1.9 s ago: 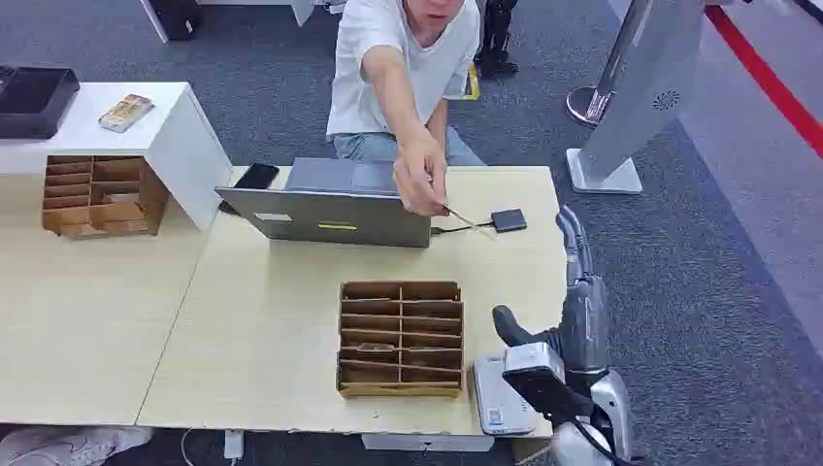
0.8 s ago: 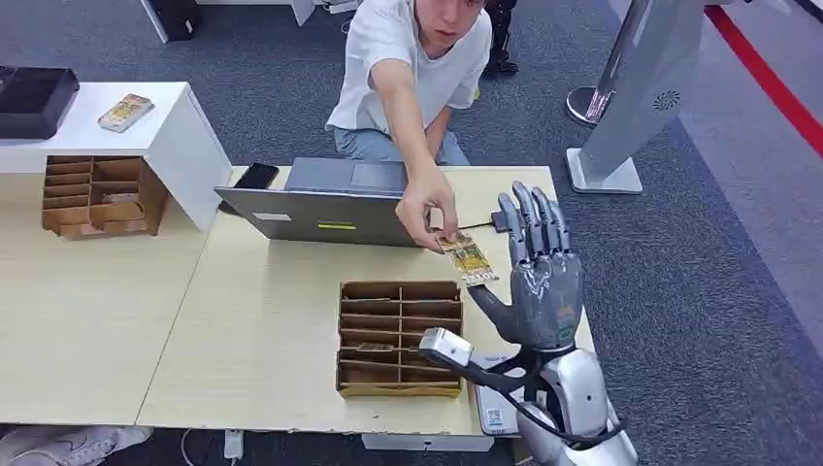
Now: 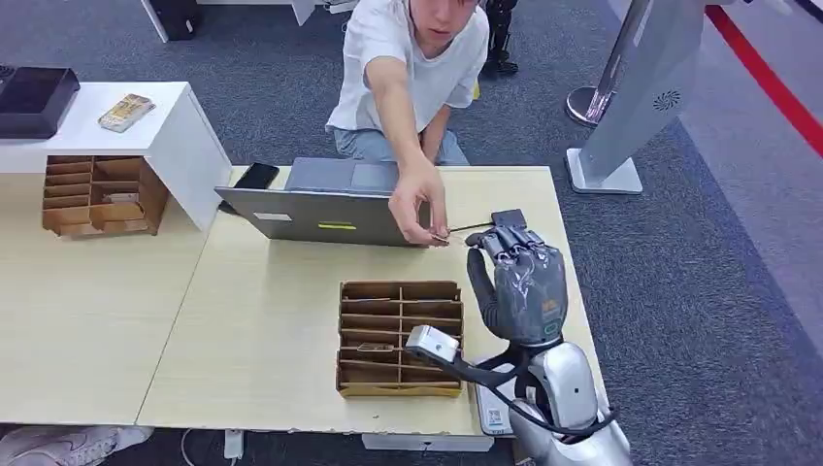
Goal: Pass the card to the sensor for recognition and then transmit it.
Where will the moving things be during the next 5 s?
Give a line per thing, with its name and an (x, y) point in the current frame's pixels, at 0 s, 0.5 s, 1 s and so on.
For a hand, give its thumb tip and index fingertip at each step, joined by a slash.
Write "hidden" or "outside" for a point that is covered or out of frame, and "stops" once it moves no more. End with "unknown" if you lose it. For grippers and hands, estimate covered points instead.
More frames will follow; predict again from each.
yellow illustrated card: (457, 242) (449, 254) (446, 291) (472, 315) (487, 344) (498, 371) (503, 382) stops
right robot hand: (473, 251)/(468, 241) (467, 256)/(464, 242) (471, 290)/(471, 273) (496, 312)/(499, 295) (507, 340)/(511, 322) (517, 365)/(519, 345) (521, 374)/(521, 356) stops
human hand on the left: (444, 234)/(438, 243) (406, 117)/(417, 111) (413, 152)/(414, 161) (406, 158)/(407, 165) (417, 157)/(418, 165) (428, 156)/(429, 165) (430, 157)/(430, 166) (414, 158)/(415, 165) (401, 158)/(402, 165) stops
human hand on the right: outside outside (417, 157)/(415, 166) (412, 161)/(409, 169) (422, 161)/(420, 169) (435, 160)/(436, 169) (439, 161)/(440, 170) (423, 160)/(422, 169) (410, 160)/(408, 169) stops

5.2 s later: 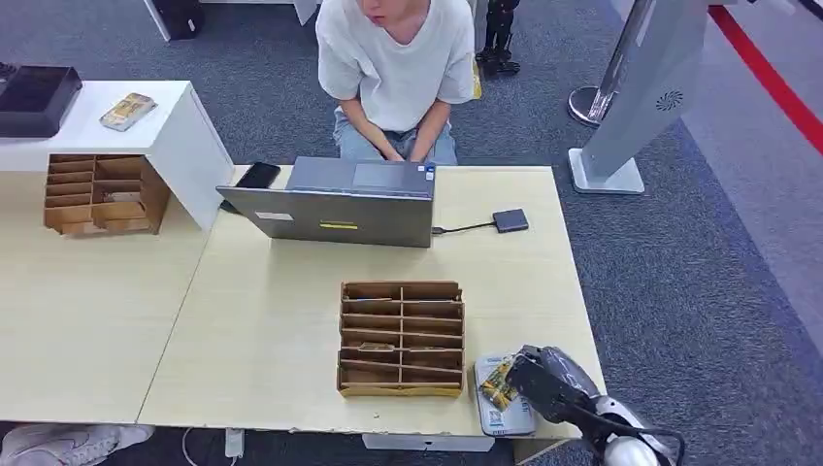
yellow illustrated card: (504, 382) (504, 382) (504, 379) (502, 356) (504, 317) (505, 292) (490, 273) (467, 251) (458, 233) (430, 194) (379, 154)
right robot hand: (518, 373)/(521, 355) (518, 373)/(521, 355) (519, 370)/(522, 352) (519, 351)/(521, 334) (522, 315)/(526, 301) (530, 294)/(535, 278) (517, 277)/(521, 259) (493, 255)/(495, 238) (474, 238)/(475, 222) (444, 241)/(453, 198) (423, 267)/(442, 184)
human hand on the left: (400, 157)/(401, 165) (400, 157)/(401, 165) (400, 157)/(401, 165) (401, 157)/(402, 165) (400, 157)/(400, 165) (391, 124)/(395, 129) (406, 134)/(406, 151) (441, 186)/(419, 220) (447, 214)/(438, 245) (414, 184)/(423, 203) (369, 142)/(370, 157)

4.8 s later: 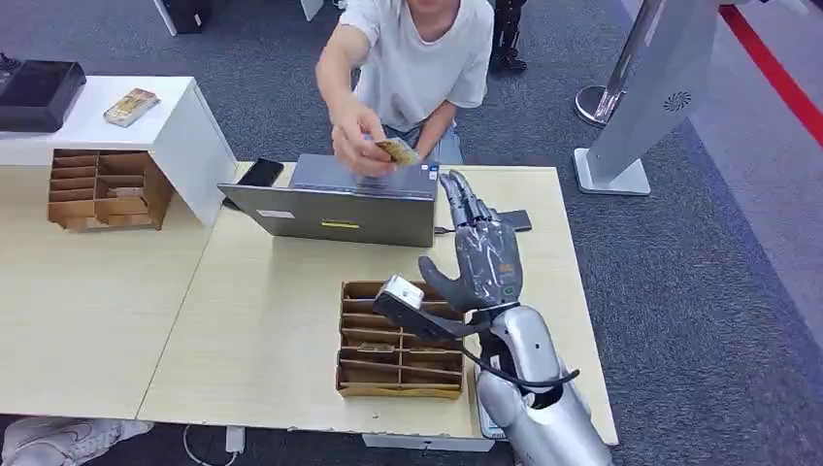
yellow illustrated card: (395, 151) (355, 160) (315, 169) (283, 176) (283, 176) (283, 176) (283, 176) (283, 176) hidden hidden hidden
right robot hand: (423, 260)/(444, 178) (422, 278)/(440, 195) (421, 297)/(437, 212) (422, 313)/(434, 228) (427, 321)/(428, 239) (432, 329)/(423, 251) (434, 325)/(423, 260) (435, 318)/(425, 267) (437, 311)/(428, 273) (439, 304)/(433, 279) (442, 298)/(437, 281)
human hand on the left: (382, 139)/(388, 157) (348, 147)/(342, 158) (315, 156)/(296, 159) (287, 163)/(257, 160) (282, 166)/(247, 163) (276, 169)/(237, 166) (276, 174)/(236, 169) (276, 178)/(237, 173) (305, 172)/(275, 170) (352, 158)/(337, 162) (384, 151)/(378, 159)

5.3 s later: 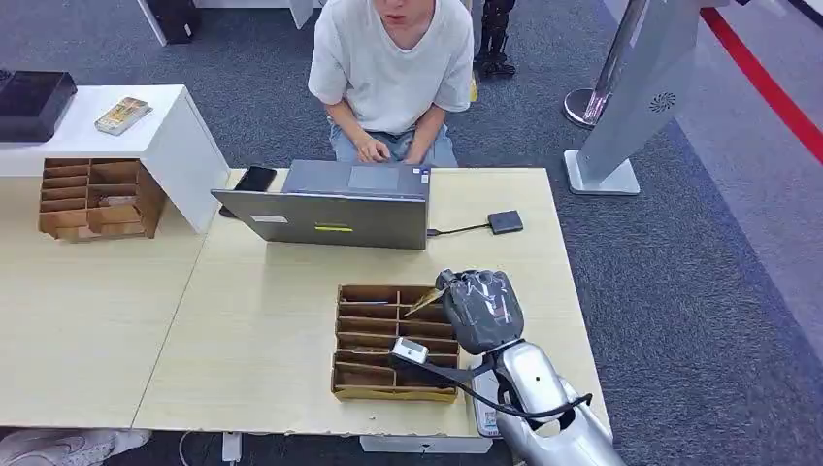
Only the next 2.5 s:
yellow illustrated card: (427, 301) (430, 277) (439, 255) (443, 242) (441, 225) (438, 209)
right robot hand: (445, 295)/(440, 279) (456, 277)/(449, 263) (471, 264)/(462, 251) (475, 251)/(466, 237) (472, 230)/(465, 215) (468, 211)/(462, 195)
human hand on the left: (388, 153)/(383, 161) (391, 141)/(384, 151) (377, 125)/(368, 135) (377, 133)/(375, 153) (393, 158)/(405, 194) (416, 186)/(412, 217)

